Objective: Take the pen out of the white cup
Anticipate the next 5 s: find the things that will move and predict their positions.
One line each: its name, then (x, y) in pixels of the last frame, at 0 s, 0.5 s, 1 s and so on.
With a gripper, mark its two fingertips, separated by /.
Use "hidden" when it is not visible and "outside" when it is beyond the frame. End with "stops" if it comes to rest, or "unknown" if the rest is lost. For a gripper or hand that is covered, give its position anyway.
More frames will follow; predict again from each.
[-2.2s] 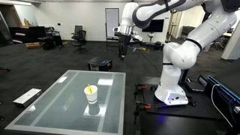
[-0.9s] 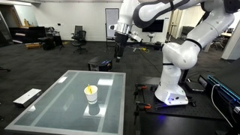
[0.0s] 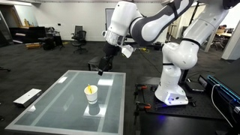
gripper: (105, 68)/(100, 74) (104, 72)/(94, 78) (103, 76)/(92, 81) (102, 80)/(91, 86) (101, 81)/(90, 86) (100, 81)/(89, 87) (97, 83)/(87, 88) (94, 85)/(87, 88) (94, 87)/(88, 89) (93, 88)/(88, 91) (92, 89)/(87, 91)

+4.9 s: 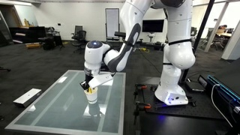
yellow pen: (91, 92) (91, 92) (91, 92) (91, 92) (91, 92) (91, 92) (90, 93) (90, 91) (91, 89) (91, 78) (96, 67)
gripper: (93, 88)/(87, 91) (92, 89)/(86, 91) (91, 89)/(86, 92) (91, 89)/(86, 92) (91, 90)/(87, 93) (90, 91)/(89, 92) (89, 91)/(88, 92) (89, 89)/(87, 90) (89, 82)/(87, 83) (90, 73)/(88, 73) (95, 63)/(93, 64)

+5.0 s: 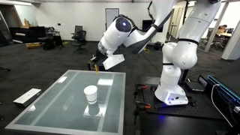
yellow pen: (96, 67) (103, 64) (107, 64) (108, 63) (108, 65) (107, 69) (106, 73) (104, 77) (103, 81) (103, 86) (104, 87)
gripper: (95, 63)/(93, 64) (101, 59)/(99, 60) (105, 60)/(104, 61) (107, 62)/(106, 62) (107, 64)/(106, 65) (105, 68)/(104, 69) (104, 71)/(103, 72) (103, 75)/(102, 76) (103, 79)/(102, 81) (103, 77)/(100, 82) (101, 70)/(96, 76)

